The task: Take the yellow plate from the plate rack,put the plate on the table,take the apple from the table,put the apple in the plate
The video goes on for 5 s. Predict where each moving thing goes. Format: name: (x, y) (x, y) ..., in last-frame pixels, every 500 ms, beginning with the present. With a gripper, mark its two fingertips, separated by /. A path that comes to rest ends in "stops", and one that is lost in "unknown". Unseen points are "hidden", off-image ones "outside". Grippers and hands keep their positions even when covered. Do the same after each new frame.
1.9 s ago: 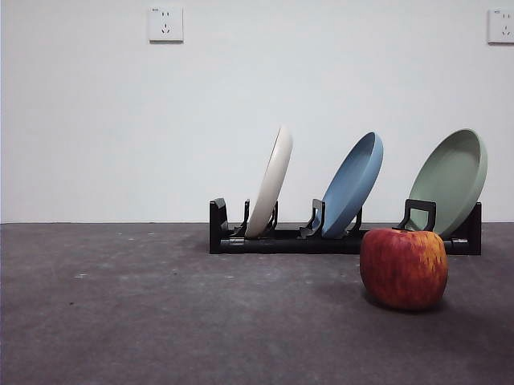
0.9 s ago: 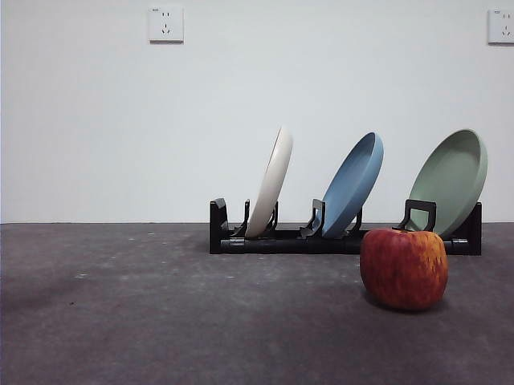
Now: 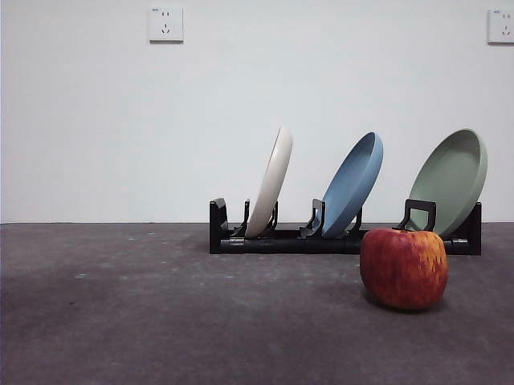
pale cream plate: (269, 182) (269, 182) (269, 182) (269, 182) (269, 182) (269, 177) (243, 108) (213, 81) (215, 211) (216, 283) (216, 283)
left gripper: outside outside outside (244, 114)/(287, 92) (264, 156)/(297, 147) (274, 145)/(291, 146) (252, 63)/(268, 65) (241, 52)/(247, 57) (243, 211)/(249, 220) (240, 271)/(252, 290) (245, 147)/(275, 168)

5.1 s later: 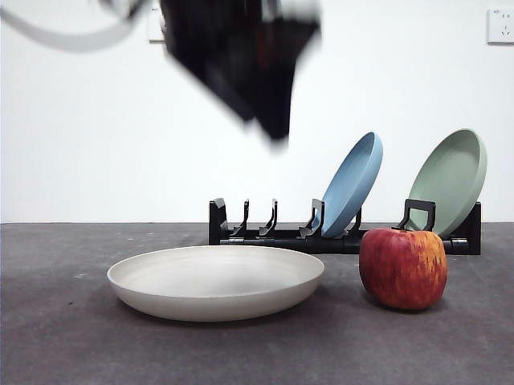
red apple: (403, 269) (403, 269) (403, 269) (403, 266) (379, 200) (286, 190) (247, 258) stops
right gripper: outside (400, 133)/(469, 170) (373, 231)/(443, 240) (365, 268)/(443, 262) (344, 203)/(413, 197) (252, 192)/(319, 188) (211, 268)/(280, 255) (207, 271)/(280, 258) (229, 164)/(305, 175) (271, 81)/(346, 111) outside

